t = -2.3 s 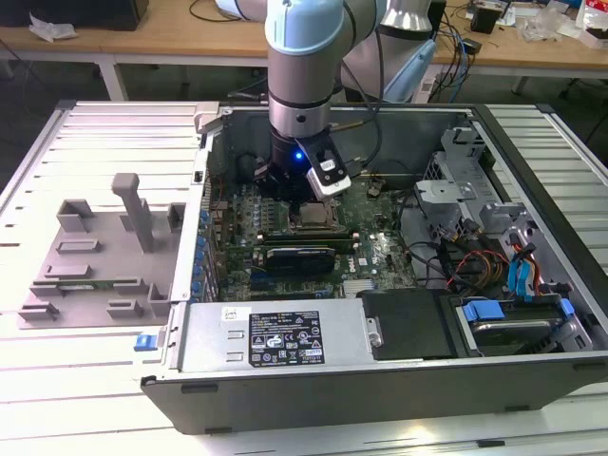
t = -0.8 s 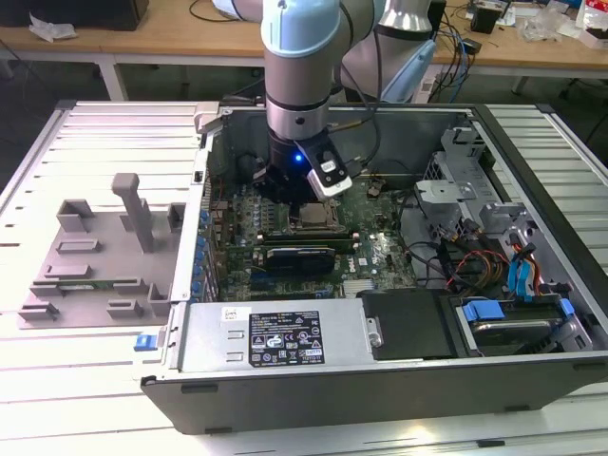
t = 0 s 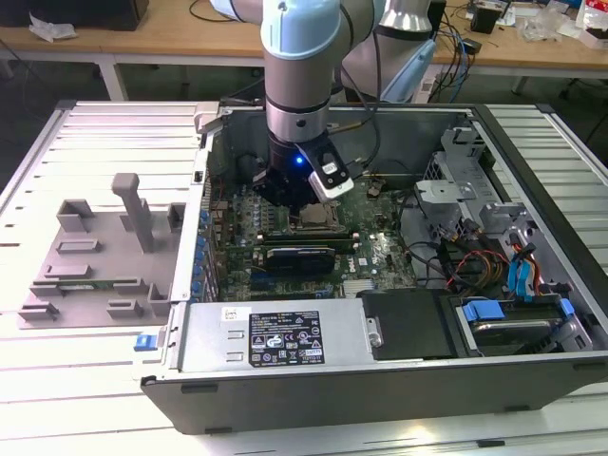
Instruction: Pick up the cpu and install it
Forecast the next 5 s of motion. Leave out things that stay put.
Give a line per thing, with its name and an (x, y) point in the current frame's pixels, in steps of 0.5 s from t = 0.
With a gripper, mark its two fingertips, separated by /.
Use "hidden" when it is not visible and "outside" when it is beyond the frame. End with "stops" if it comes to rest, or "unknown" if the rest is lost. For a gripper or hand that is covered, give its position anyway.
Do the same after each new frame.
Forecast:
gripper: (296, 219)/(296, 219) (296, 212)/(296, 212) (309, 211)/(308, 211) (309, 205)/(309, 205) (315, 199)/(315, 199) (315, 198)/(315, 198) (315, 198)/(315, 198) (315, 198)/(315, 198) (316, 193)/(315, 193) (309, 193)/(308, 193) (290, 192)/(290, 192)

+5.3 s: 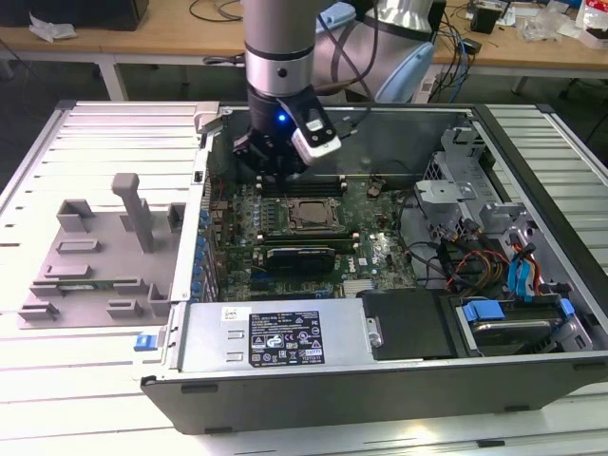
thin metal socket lever: (283, 189) (283, 189) (283, 189) (283, 189) (285, 188) (287, 186) (290, 186) (294, 187) (299, 188) (303, 189) (306, 190)
gripper: (281, 192)/(280, 192) (276, 192)/(275, 192) (268, 188)/(268, 188) (265, 176)/(265, 176) (268, 172)/(267, 172) (279, 172)/(279, 172) (291, 173)/(291, 173) (295, 173)/(294, 173) (296, 176)/(295, 176) (297, 179)/(297, 179) (298, 182)/(297, 182)

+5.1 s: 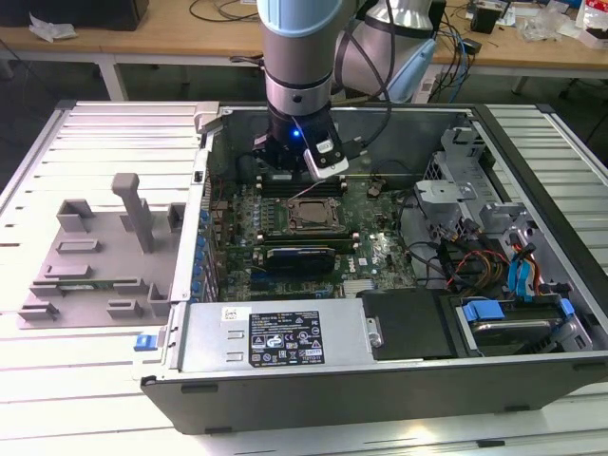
gripper: (298, 182)/(298, 182) (301, 186)/(300, 186) (306, 188)/(306, 188) (307, 187)/(306, 187) (310, 189)/(309, 189) stops

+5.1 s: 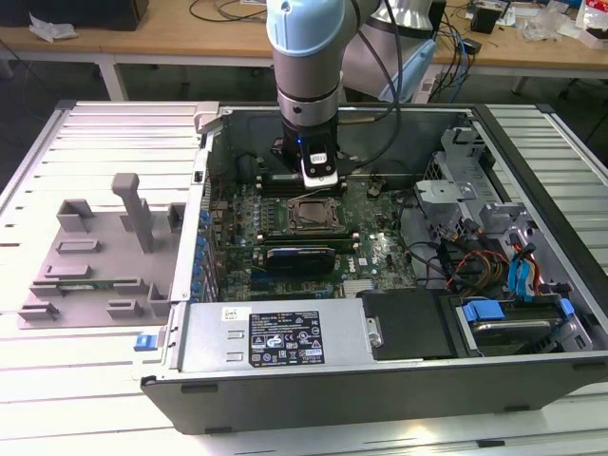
gripper: (314, 189)/(314, 189) (315, 190)/(314, 190) (317, 194)/(316, 194) (317, 194)/(317, 193) (317, 193)/(317, 192) (317, 196)/(317, 196) (317, 198)/(317, 198) (317, 198)/(317, 198) (318, 194)/(318, 194) (319, 205)/(319, 205) (320, 203)/(319, 203)

